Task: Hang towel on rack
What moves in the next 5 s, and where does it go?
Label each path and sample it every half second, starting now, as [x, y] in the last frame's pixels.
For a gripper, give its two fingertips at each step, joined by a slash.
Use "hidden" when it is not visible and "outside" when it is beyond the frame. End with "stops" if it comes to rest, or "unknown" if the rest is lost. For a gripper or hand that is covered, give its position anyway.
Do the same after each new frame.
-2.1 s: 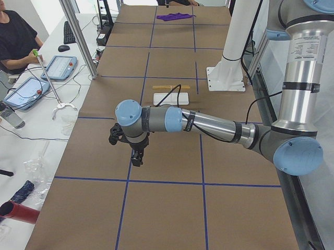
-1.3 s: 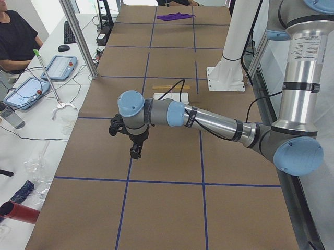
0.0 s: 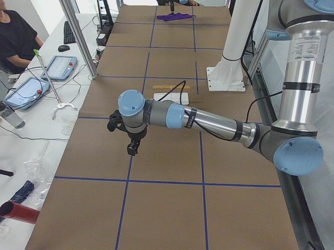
purple towel: [175, 17] [175, 17] [175, 17] [174, 17] [172, 16] [167, 23] [163, 31] [160, 44] [160, 50] [163, 53] [164, 56]
robot's left gripper: [135, 152]/[143, 135] [135, 152]/[143, 135] [135, 152]/[143, 135] [135, 152]/[143, 135] [135, 151]/[143, 134] [130, 140]/[137, 123] [129, 120]/[133, 103] [140, 88]/[138, 73] [152, 64]/[146, 51] [156, 52]/[148, 41] [163, 48]/[156, 39]
robot's right gripper: [173, 14]/[171, 10] [175, 15]/[174, 12] [174, 15]/[174, 12] [173, 15]/[173, 14] [170, 13]/[170, 13] [163, 11]/[163, 11] [160, 17]/[160, 17] [157, 27]/[157, 27] [160, 33]/[160, 33] [163, 35]/[163, 35] [165, 38]/[165, 38]

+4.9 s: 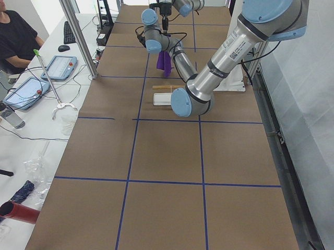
purple towel: [164, 56] [164, 56] [164, 55] [164, 56] [164, 65] [165, 78] [165, 85] [165, 88] [165, 90] stops
robot's left gripper: [161, 49]/[154, 39] [166, 46]/[160, 39] [164, 43]/[164, 42] [164, 43]/[164, 43] [166, 50]/[166, 50] [166, 64]/[166, 63] [164, 83]/[164, 82] [163, 93]/[164, 93] [162, 99]/[162, 98] [159, 111]/[160, 100] [145, 125]/[149, 111]
robot's right gripper: [165, 37]/[165, 37] [166, 39]/[166, 39] [166, 39]/[166, 39] [165, 36]/[165, 37] [163, 23]/[165, 26] [161, 22]/[163, 23] [160, 23]/[162, 24] [160, 23]/[162, 24] [159, 22]/[162, 23] [158, 20]/[160, 21] [157, 17]/[159, 16]

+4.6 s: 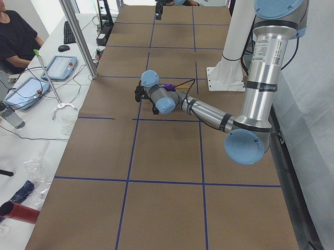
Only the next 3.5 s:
robot's left gripper: [157, 112]/[158, 100] [140, 132]/[146, 118] [125, 155]/[133, 140] [123, 168]/[130, 150] [132, 172]/[138, 154] [138, 162]/[145, 145] [132, 152]/[139, 136] [129, 161]/[136, 144]
robot's right gripper: [157, 20]/[159, 20] [158, 16]/[159, 14] [161, 8]/[161, 4] [163, 4]/outside stops

